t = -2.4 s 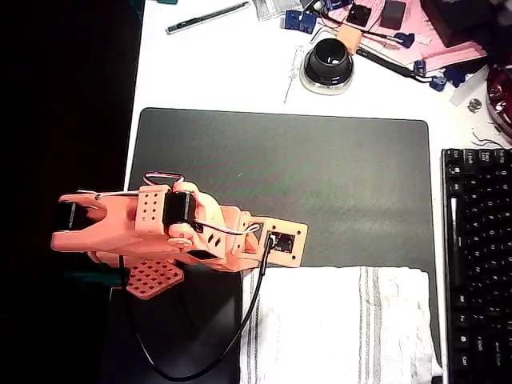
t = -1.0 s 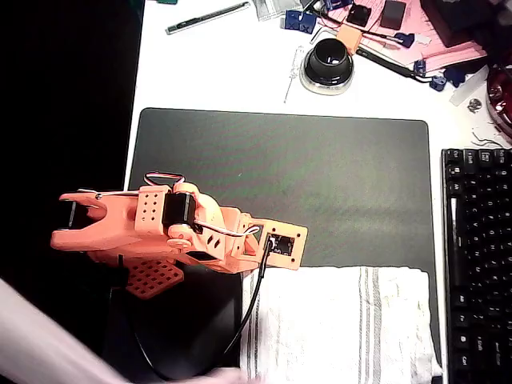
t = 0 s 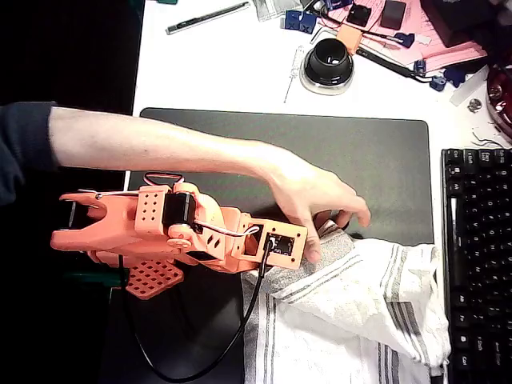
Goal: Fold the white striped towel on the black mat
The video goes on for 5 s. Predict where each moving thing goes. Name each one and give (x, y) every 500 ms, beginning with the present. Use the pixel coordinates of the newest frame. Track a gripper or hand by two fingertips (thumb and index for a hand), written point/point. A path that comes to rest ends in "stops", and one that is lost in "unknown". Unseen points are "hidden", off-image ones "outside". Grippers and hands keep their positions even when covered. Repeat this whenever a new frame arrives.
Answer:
white striped towel: (344, 314) (341, 266) stops
orange robot gripper: (242, 259)/(242, 264) (242, 259)/(242, 264) (242, 259)/(242, 264) (242, 259)/(242, 264) (243, 258)/(243, 263) (244, 251)/(244, 256) (268, 213)/(269, 219) (288, 180)/(291, 188) (297, 163)/(301, 174) (303, 152)/(307, 163) (297, 159)/(300, 167)
human hand on the left: (314, 261)/(366, 224) (298, 156)/(317, 134) outside outside outside outside outside outside outside outside outside

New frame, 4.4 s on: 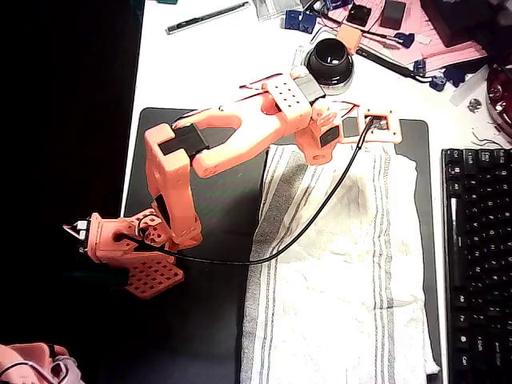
white striped towel: (338, 267) (338, 267) (337, 267) (336, 266) (334, 264) (334, 264) (334, 264) (334, 264) (335, 260) (339, 266) (339, 300)
orange robot gripper: (304, 150)/(309, 162) (298, 158)/(302, 166) (290, 161)/(293, 166) (271, 145)/(274, 150) (257, 136)/(261, 143) (281, 136)/(286, 150) (304, 137)/(311, 156) (328, 137)/(336, 162) (338, 140)/(340, 146) (361, 165)/(361, 170) (370, 262)/(368, 268)

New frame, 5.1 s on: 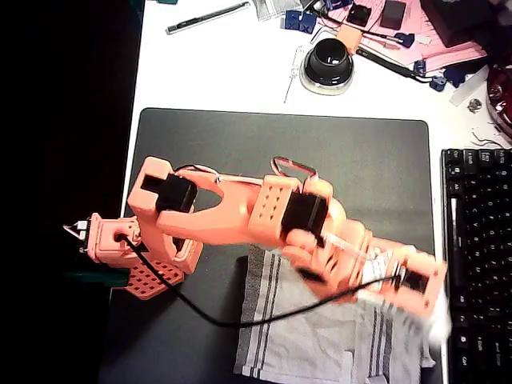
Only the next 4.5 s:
white striped towel: (338, 309) (334, 318) stops
orange robot gripper: (369, 288)/(366, 294) (336, 360)/(333, 365) (336, 350)/(322, 364) (342, 350)/(330, 363) (348, 349)/(338, 361) (346, 331)/(337, 343) (296, 255)/(292, 266) (268, 253)/(267, 260) (251, 256)/(251, 261) (244, 257)/(244, 262)

